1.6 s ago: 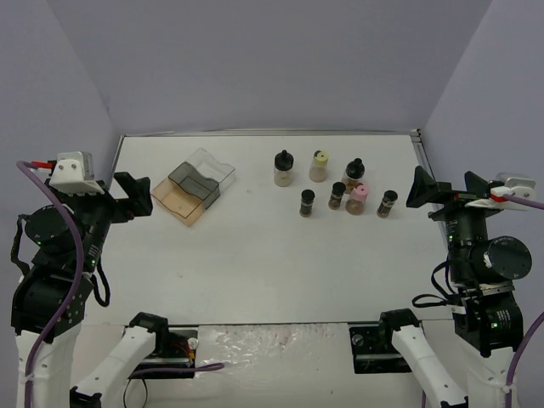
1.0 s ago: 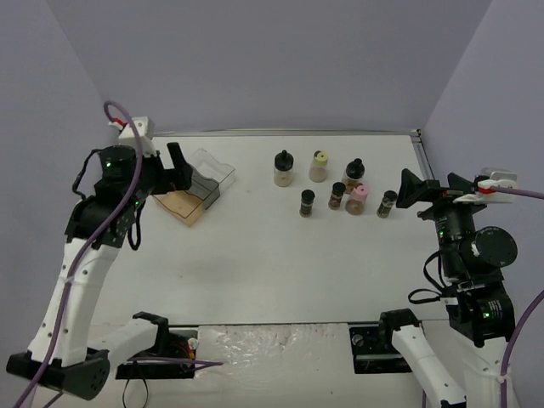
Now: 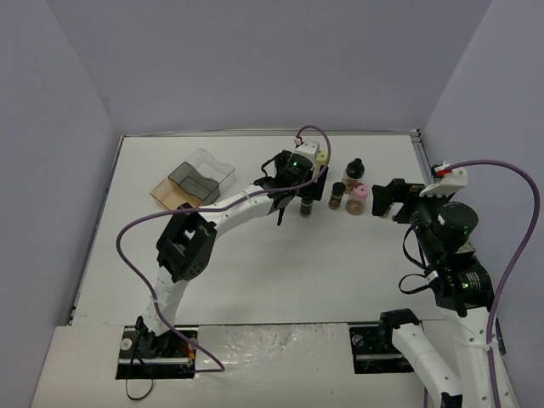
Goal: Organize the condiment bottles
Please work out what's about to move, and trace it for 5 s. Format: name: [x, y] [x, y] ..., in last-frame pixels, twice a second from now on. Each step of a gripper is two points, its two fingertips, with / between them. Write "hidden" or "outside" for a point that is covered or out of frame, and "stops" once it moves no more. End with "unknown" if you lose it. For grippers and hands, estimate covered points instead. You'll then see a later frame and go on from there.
small black-capped green spice jar: [307, 203] [295, 196] [284, 190] [253, 178] [223, 167] [203, 160] stops
small black-capped brown spice jar: [337, 196] [337, 196] [337, 196] [337, 196] [337, 196] [337, 196] [337, 196] [337, 196] [310, 198] [264, 214] [264, 214]
robot's left gripper: [297, 181]/[322, 188] [301, 193]/[315, 197] [263, 165]/[273, 167] [195, 142]/[205, 141] [201, 151]/[210, 151] [194, 155]/[216, 155] [175, 145]/[205, 143] [172, 199]/[202, 199] [173, 196]/[203, 196] [182, 194]/[211, 195] [215, 199]/[242, 205]
robot's right gripper: [375, 186]/[409, 187] [375, 190]/[409, 191] [374, 191]/[408, 191] [370, 190]/[404, 191] [368, 193]/[401, 194] [357, 193]/[388, 195] [337, 190]/[358, 190] [327, 187]/[344, 185] [301, 193]/[310, 190] [256, 211]/[264, 205] [265, 209]/[290, 194]

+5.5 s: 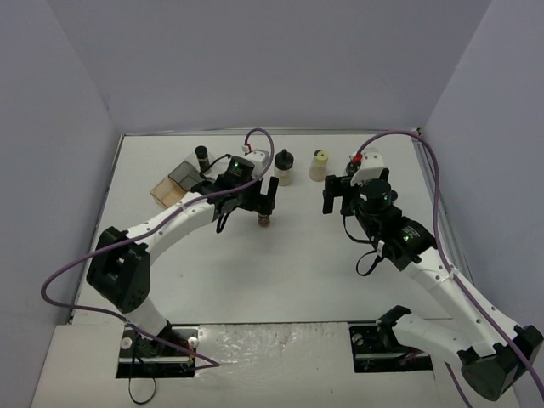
small black-capped brown spice jar: [264, 214] [263, 213] [256, 195] [220, 152] [215, 162] [213, 167] stops
small black-capped pepper jar: [387, 204] [387, 204] [387, 204] hidden hidden hidden hidden hidden [387, 204] hidden [269, 204]
robot's left gripper: [249, 199]/[275, 207] [255, 207]/[274, 213] [256, 198]/[265, 201] [209, 139]/[219, 139] [214, 162]/[223, 161] [210, 170]/[222, 168] [201, 173]/[226, 168] [183, 180]/[212, 177] [179, 192]/[209, 194] stops
robot's right gripper: [324, 193]/[357, 188] [328, 198]/[361, 193] [329, 199]/[362, 195] [334, 197]/[367, 194] [336, 198]/[369, 195] [338, 202]/[372, 200] [345, 199]/[379, 200] [377, 195]/[406, 205] [381, 196]/[399, 203] [381, 174]/[392, 176] [268, 191]/[277, 186]

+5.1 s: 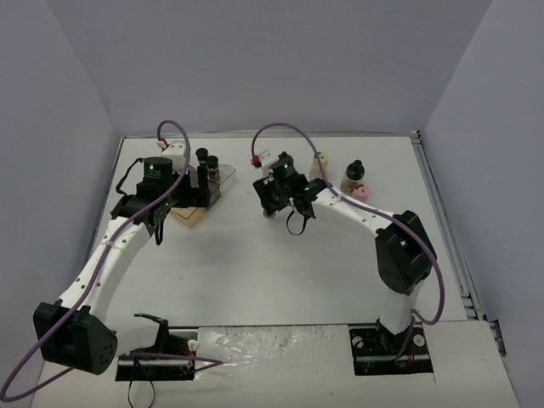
small black-capped pepper jar: [269, 204] [259, 216] [259, 216] [259, 216] [258, 214] [242, 182] [222, 158] [222, 166] [222, 173] stops
robot's left gripper: [181, 190]/[211, 192] [187, 190]/[216, 193] [205, 196]/[232, 202] [237, 198]/[264, 206] [250, 210]/[271, 217] [253, 202]/[262, 205] [213, 146]/[223, 146] [219, 162]/[228, 161] [220, 171]/[229, 171] [212, 173]/[236, 171] [241, 156]/[266, 159]
robot's right gripper: [264, 201]/[272, 196] [253, 216]/[260, 210] [254, 227]/[274, 210] [312, 207]/[342, 198] [329, 208]/[361, 202] [331, 208]/[363, 203] stops

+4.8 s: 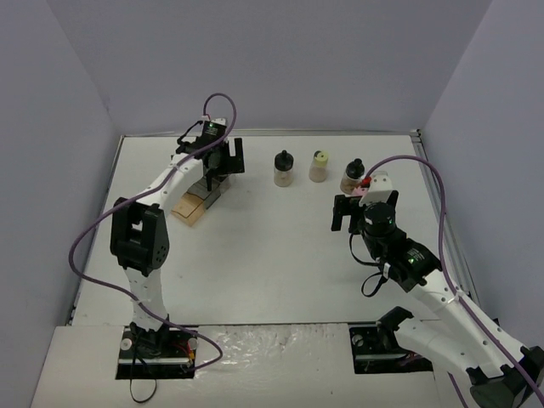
black-nozzle bottle of white powder: [283, 168] [283, 168] [283, 168] [283, 169] [273, 170] [224, 168] [178, 167] [186, 167] [191, 174] stops
robot's left gripper: [216, 172]/[242, 170] [259, 156]/[282, 163] [276, 157]/[297, 167] [276, 156]/[297, 166] [279, 159]/[291, 165] [229, 144]/[245, 147] [171, 151]/[188, 149] [179, 154]/[194, 151] [184, 164]/[199, 163] [179, 166]/[203, 163] [164, 166]/[193, 161]
robot's right gripper: [335, 209]/[368, 206] [333, 210]/[365, 206] [329, 211]/[361, 207] [328, 213]/[360, 208] [330, 213]/[361, 209] [330, 213]/[361, 209] [328, 213]/[359, 208] [327, 213]/[358, 209] [327, 215]/[358, 210] [321, 212]/[352, 207] [342, 161]/[372, 164]

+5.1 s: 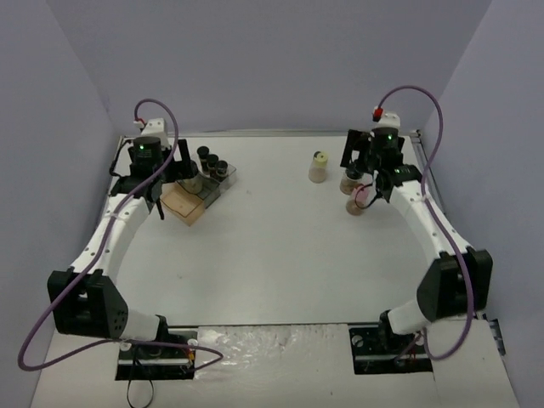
black-nozzle bottle of brown powder: [352, 176] [352, 176] [332, 181] [272, 209] [272, 209] [272, 209] [272, 209] [269, 208] [231, 183] [203, 176] [199, 178]
robot's left gripper: [160, 168]/[190, 165] [158, 183]/[189, 182] [159, 185]/[190, 184] [165, 185]/[195, 185] [186, 185]/[215, 189] [250, 199]/[274, 213] [265, 191]/[288, 205] [272, 196]/[284, 202] [246, 181]/[260, 186] [189, 164]/[205, 162] [190, 163]/[205, 161]
robot's right gripper: [345, 155]/[375, 159] [340, 164]/[365, 165] [336, 171]/[352, 169] [266, 206]/[279, 197] [268, 216]/[289, 199] [342, 196]/[375, 192] [343, 207]/[375, 205] stops

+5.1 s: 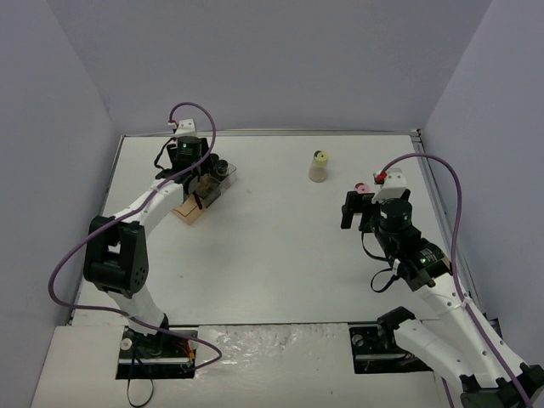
pink-capped bottle: [358, 199] [358, 199] [358, 199] [351, 200] [327, 204] [302, 209] [257, 231] [255, 233] [255, 233] [252, 232] [250, 232]
robot's left gripper: [191, 163]/[206, 160] [193, 167]/[207, 164] [191, 173]/[215, 169] [174, 168]/[204, 164] [166, 193]/[198, 197] [167, 191]/[199, 195] [170, 191]/[201, 195] [187, 195]/[216, 200] [237, 211]/[264, 220] [245, 223]/[266, 228] [225, 209]/[238, 211]
robot's right gripper: [344, 207]/[376, 205] [344, 208]/[376, 206] [342, 209]/[374, 207] [347, 198]/[378, 201] [346, 191]/[363, 193] [298, 204]/[310, 200] [246, 233]/[259, 222] [263, 212]/[289, 196] [333, 199]/[365, 198] [332, 206]/[364, 205] [333, 208]/[364, 207]

